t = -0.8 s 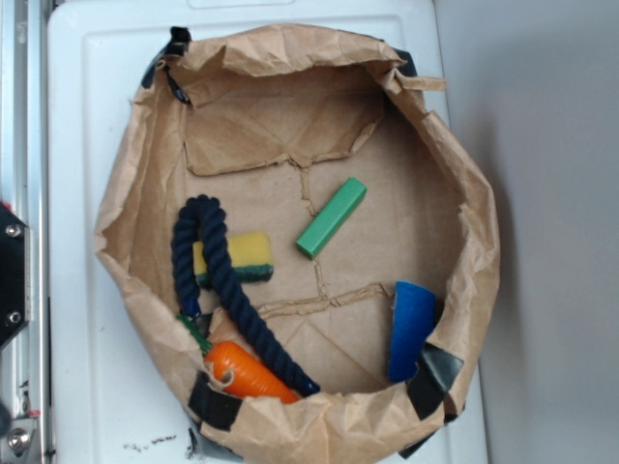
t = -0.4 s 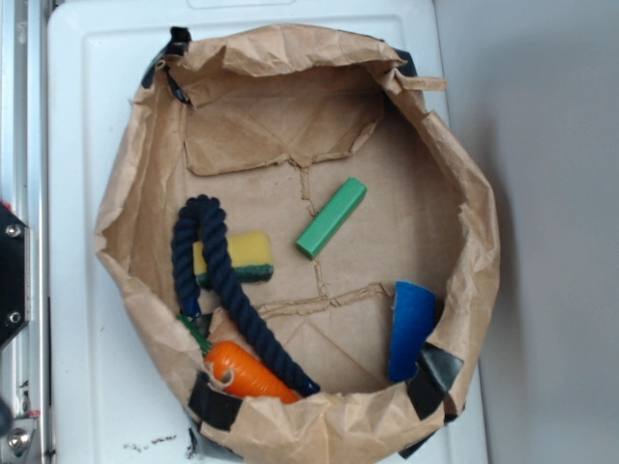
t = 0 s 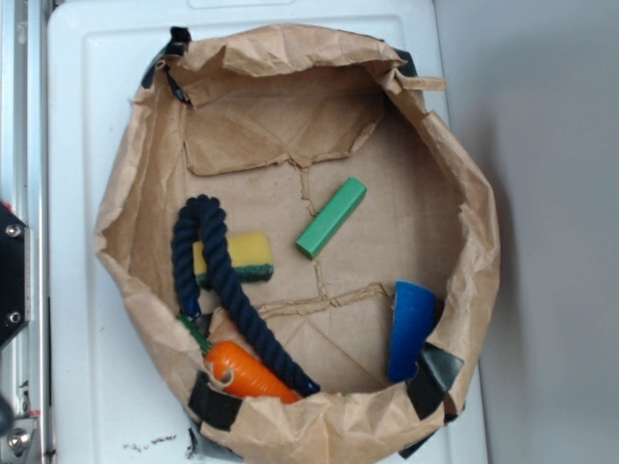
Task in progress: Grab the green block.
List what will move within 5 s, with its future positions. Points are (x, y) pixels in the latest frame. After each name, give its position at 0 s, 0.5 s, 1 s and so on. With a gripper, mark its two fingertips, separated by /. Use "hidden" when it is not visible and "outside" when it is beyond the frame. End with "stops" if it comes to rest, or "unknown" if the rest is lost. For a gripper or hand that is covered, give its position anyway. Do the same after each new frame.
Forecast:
robot gripper: outside outside (131, 169)/(145, 280) (244, 147)/(261, 256) (358, 126)/(377, 232) (346, 134)/(368, 236) (328, 148)/(352, 243) (317, 163)/(346, 251) (306, 180)/(344, 261) (296, 189)/(335, 261) (303, 205)/(327, 246)

